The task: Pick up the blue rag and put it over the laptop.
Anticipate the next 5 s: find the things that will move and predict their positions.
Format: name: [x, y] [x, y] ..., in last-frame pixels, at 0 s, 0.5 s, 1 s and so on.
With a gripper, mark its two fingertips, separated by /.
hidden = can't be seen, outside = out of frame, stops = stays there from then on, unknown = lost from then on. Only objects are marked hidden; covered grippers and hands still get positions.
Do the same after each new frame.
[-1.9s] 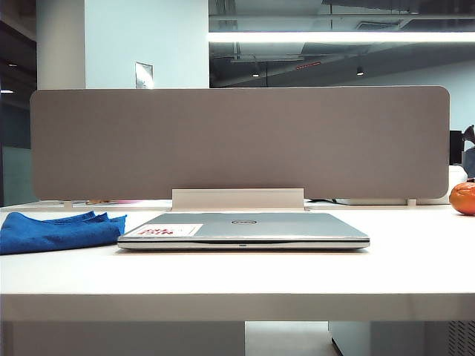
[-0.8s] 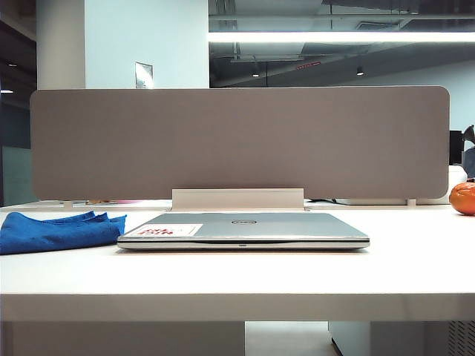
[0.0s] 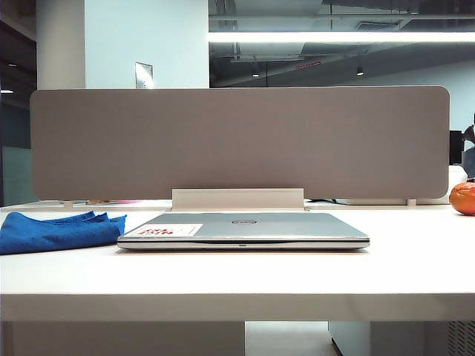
blue rag: [58, 233] [58, 233] [58, 233] [58, 233] [58, 233] [58, 233] [58, 233] [58, 233] [58, 233] [65, 223] [115, 171]
robot's left gripper: outside outside outside outside outside/[16, 185] outside/[26, 206] outside/[4, 230] outside/[9, 229] outside/[22, 238] [7, 242]/[10, 241] [84, 138]/[86, 136]

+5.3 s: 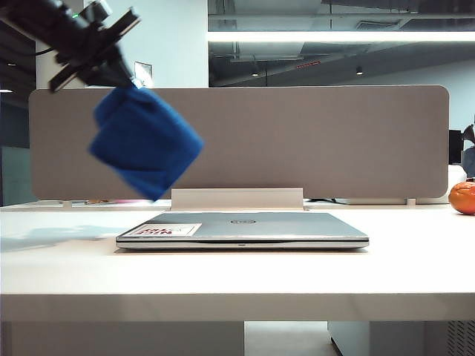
blue rag: [145, 139] [207, 157] [216, 184] [212, 203] [212, 211] stops
robot's left gripper: [135, 87]/[137, 86] [201, 105]/[202, 104] [211, 153]/[212, 152] [182, 182]/[202, 173] [138, 201]/[178, 193] [124, 167]/[135, 167] [126, 85]/[128, 84] [87, 67]/[89, 67] [31, 62]/[33, 62] outside outside

